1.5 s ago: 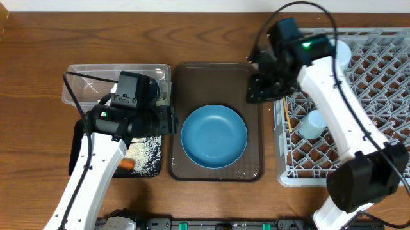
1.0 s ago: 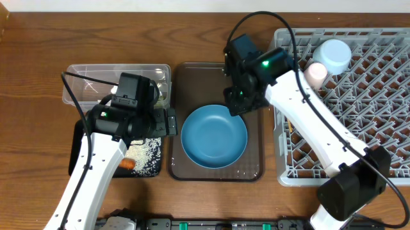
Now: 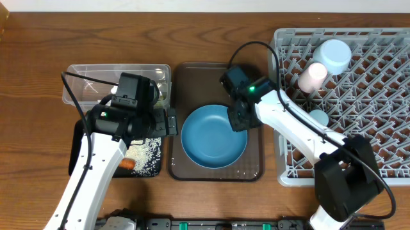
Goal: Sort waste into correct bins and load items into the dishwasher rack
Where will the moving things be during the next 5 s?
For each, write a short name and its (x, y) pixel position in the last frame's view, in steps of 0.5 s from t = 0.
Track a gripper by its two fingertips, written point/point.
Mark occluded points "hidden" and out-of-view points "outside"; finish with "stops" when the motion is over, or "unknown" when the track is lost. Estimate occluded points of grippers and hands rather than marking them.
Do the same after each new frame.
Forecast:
dark blue bowl: (214, 136) (215, 135) (216, 134) (217, 132) (261, 100) (340, 92) (405, 104) (409, 121) (406, 119) (398, 116) hidden
robot's right gripper: (239, 124)/(249, 122) (243, 131)/(249, 129) (245, 131)/(245, 131) (249, 123)/(249, 123) (285, 97)/(285, 97) (384, 82)/(384, 82) outside outside outside outside outside

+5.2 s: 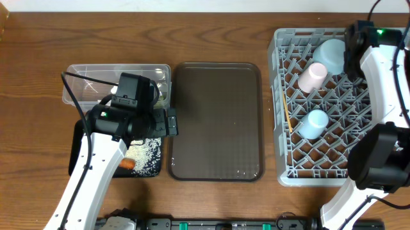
dark blue bowl: hidden hidden hidden hidden (394, 103) (379, 109) (372, 112) (371, 112) (367, 113) (362, 116) (360, 118)
robot's right gripper: outside outside outside outside (389, 86)/(399, 75) (343, 102)/(372, 81) (334, 89)/(372, 74) (381, 87)/(382, 87) (384, 107)/(385, 107) (371, 118)/(374, 120) (351, 83)/(377, 103)

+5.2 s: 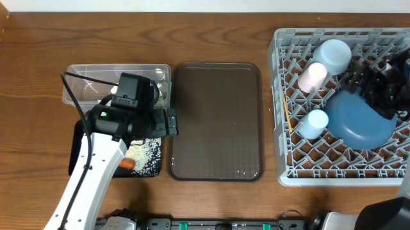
robot's right gripper: (341, 82)/(366, 100) (342, 114)/(374, 130) (339, 120)/(373, 131) (339, 120)/(373, 131) (339, 119)/(374, 131) (331, 127)/(373, 129) (327, 166)/(375, 157) (331, 196)/(383, 187) (309, 180)/(354, 165) (302, 146)/(347, 128) (305, 127)/(343, 120)

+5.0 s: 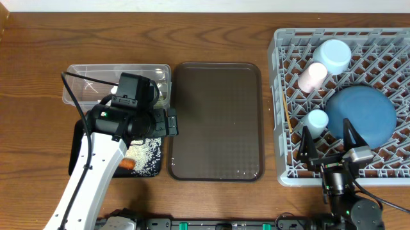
robot's left gripper: (142, 131)/(174, 125) (142, 131)/(174, 124) (142, 131)/(174, 125) (142, 131)/(174, 125) (142, 131)/(174, 125) (136, 129)/(170, 123) (115, 145)/(151, 145) (102, 168)/(139, 173) (99, 179)/(136, 181) (108, 168)/(142, 166) (112, 131)/(142, 131)
robot's right gripper: (305, 127)/(342, 120) (298, 131)/(330, 130) stops

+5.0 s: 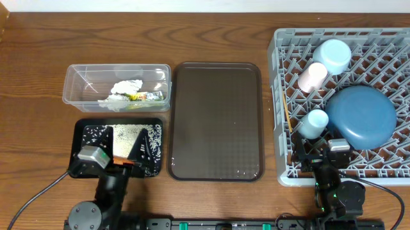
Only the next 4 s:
robot's left gripper: (111, 129)/(141, 130) (116, 123)/(143, 124) (123, 126)/(149, 125) (124, 128)/(153, 128) (126, 129)/(160, 135) (126, 129)/(160, 136) (123, 129)/(157, 135) stops

